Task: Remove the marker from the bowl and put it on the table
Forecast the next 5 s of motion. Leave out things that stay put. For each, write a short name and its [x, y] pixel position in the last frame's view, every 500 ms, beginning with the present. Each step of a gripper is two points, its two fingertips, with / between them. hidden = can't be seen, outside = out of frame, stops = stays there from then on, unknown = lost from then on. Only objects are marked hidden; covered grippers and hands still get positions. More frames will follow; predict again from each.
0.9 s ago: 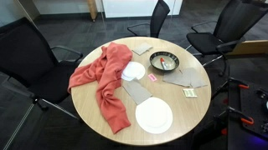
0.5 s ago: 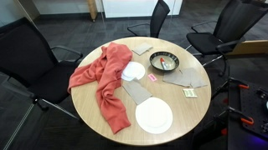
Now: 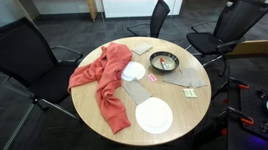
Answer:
gripper: [228, 10]/[224, 12] [207, 29]/[198, 33] [193, 44]/[183, 48] [188, 49]/[178, 53] [185, 48]/[175, 51] [176, 55]/[165, 58] [172, 59]/[161, 62] [171, 60]/[160, 63] [167, 62]/[161, 64] [165, 63]/[162, 63] [163, 57]/[160, 58]

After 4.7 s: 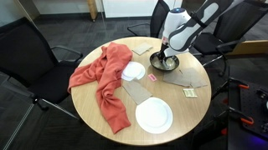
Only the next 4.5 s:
gray marker with red cap: [163, 63] [161, 55] [159, 58] [164, 73] [172, 84] [179, 91] [173, 95] stops
gripper: [165, 61]/[162, 62] [161, 53]/[158, 53] [158, 54]/[155, 55] [158, 70]/[155, 72] [171, 82]/[168, 85] [177, 89]/[175, 92] [172, 92]/[170, 95] [169, 87]/[162, 94] [168, 79]/[158, 88] [168, 75]/[158, 85]

